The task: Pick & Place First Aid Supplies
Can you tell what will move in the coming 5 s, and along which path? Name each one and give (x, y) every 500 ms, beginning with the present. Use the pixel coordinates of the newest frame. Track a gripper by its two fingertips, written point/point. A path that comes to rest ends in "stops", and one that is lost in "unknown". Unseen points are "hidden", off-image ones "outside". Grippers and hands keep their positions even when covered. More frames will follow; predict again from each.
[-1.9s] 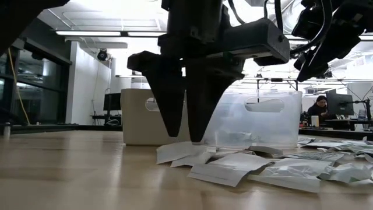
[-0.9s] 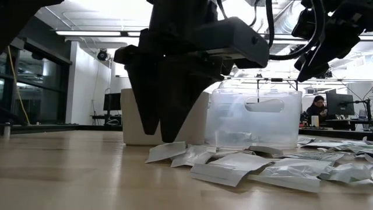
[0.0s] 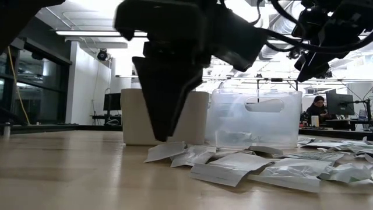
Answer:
small white packet: (165, 152) (154, 154) (144, 156) (141, 153) (145, 120) (167, 58) (183, 42) (185, 63) (187, 84) (191, 88) hidden
robot's left gripper: (164, 134)/(157, 140) (166, 134)/(154, 139) (158, 161)/(143, 169) (149, 170)/(143, 174) (150, 128)/(150, 128) (183, 34)/(183, 34) (181, 41)/(181, 41) (183, 71)/(182, 71) (188, 85)/(188, 85) (192, 84)/(192, 84) (192, 98)/(192, 98)
robot's right gripper: (310, 68)/(300, 80) (310, 68)/(299, 80) (310, 68)/(300, 80) (310, 68)/(299, 80) (310, 68)/(299, 80) (310, 68)/(299, 80) (310, 67)/(299, 79) (307, 69)/(297, 80) (301, 72)/(295, 82) stops

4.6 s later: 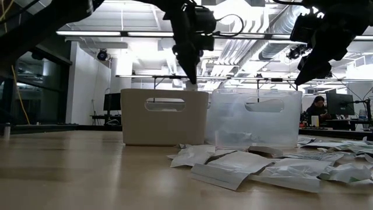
robot's left gripper: (194, 84)/(194, 84) (190, 95)/(190, 95) (179, 99)/(179, 99) (181, 98)/(181, 98) (179, 110)/(178, 110) (182, 101)/(182, 102) (179, 79)/(176, 77) (184, 51)/(186, 44) (187, 50)/(197, 41) (207, 119)/(227, 114) (160, 102)/(178, 101)
robot's right gripper: (303, 73)/(297, 83) (301, 65)/(296, 77) (286, 52)/(282, 64) (282, 60)/(278, 72) (282, 60)/(278, 73) (282, 60)/(278, 73) (282, 60)/(278, 72) (282, 60)/(278, 72) (282, 59)/(277, 71) (280, 60)/(276, 72) (280, 63)/(276, 75)

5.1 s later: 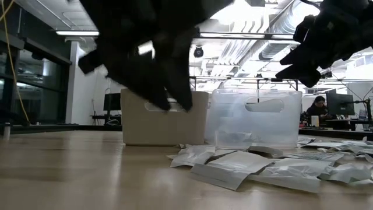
thin white packet: (197, 148) (197, 148) (196, 148) (197, 145) (204, 139) (214, 101) (192, 58) (181, 65) (177, 76) (173, 84) (166, 89)
long flat white packet: (202, 155) (202, 155) (200, 155) (196, 154) (191, 155) (188, 156) stops
large white packet: (230, 170) (229, 170) (228, 170) (231, 170) (238, 171) (243, 172) stops
robot's left gripper: (166, 105)/(185, 104) (178, 130)/(198, 132) (196, 144)/(215, 148) (194, 149)/(208, 152) (202, 150)/(203, 150) (224, 97)/(224, 97) (195, 46)/(195, 46) (183, 63)/(183, 63) (185, 82)/(185, 82) (179, 89)/(179, 89) (166, 90)/(166, 90)

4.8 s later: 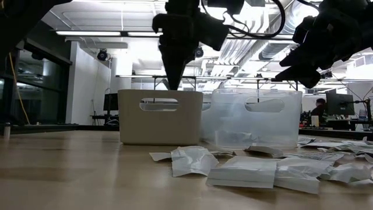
crumpled white packet: (194, 161) (194, 161) (194, 161) (194, 161) (194, 161) (194, 161) (194, 161) (194, 161) (194, 161) (198, 163) (214, 169)
long flat white packet: (188, 156) (188, 156) (188, 156) (188, 156) (188, 156) (188, 156) (188, 156) (188, 156) (188, 156) (191, 156) (202, 158)
large white packet: (243, 172) (243, 172) (243, 172) (243, 172) (243, 172) (243, 172) (243, 172) (243, 172) (243, 172) (253, 173) (293, 177)
robot's left gripper: (172, 91)/(172, 91) (166, 90)/(165, 90) (169, 52)/(166, 51) (176, 31)/(175, 30) (160, 39)/(156, 37) (140, 48)/(132, 44) (178, 59)/(166, 57) (189, 106)/(174, 105) (184, 132)/(172, 134) (193, 157)/(183, 166) outside

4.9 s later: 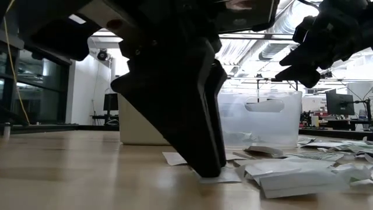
crumpled white packet: (214, 169) (213, 168) (210, 161) (209, 131) (205, 95) (200, 60) (185, 65) (178, 86) hidden hidden hidden
long flat white packet: (202, 158) (198, 160) (188, 162) stops
robot's left gripper: outside outside (182, 203)/(182, 204) (227, 110)/(227, 110) (219, 25)/(219, 25) (205, 43)/(204, 43) (188, 65)/(187, 65) (179, 84)/(179, 84) (177, 100)/(177, 100) (177, 103)/(172, 105) (179, 90)/(173, 93)

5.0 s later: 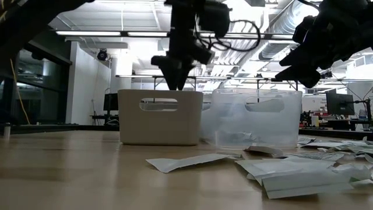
long flat white packet: (189, 162) (189, 162) (189, 162) (189, 162) (189, 162) (190, 162) (193, 163) (201, 162) (201, 162) (188, 162) (197, 152)
large white packet: (294, 177) (294, 177) (294, 177) (294, 177) (294, 177) (294, 177) (294, 177) (294, 177) (294, 177) (294, 177) (318, 183)
wrinkled large white packet: (291, 174) (291, 174) (291, 174) (291, 174) (291, 174) (291, 174) (291, 174) (291, 174) (291, 174) (291, 174) (304, 177)
robot's left gripper: (179, 90)/(173, 93) (185, 73)/(171, 74) (191, 44)/(164, 44) (194, 75)/(159, 79) (201, 116)/(161, 125) (207, 151)/(160, 162) (200, 171)/(165, 180) (175, 187)/(174, 187) (178, 186)/(166, 189) (192, 181)/(144, 194) outside

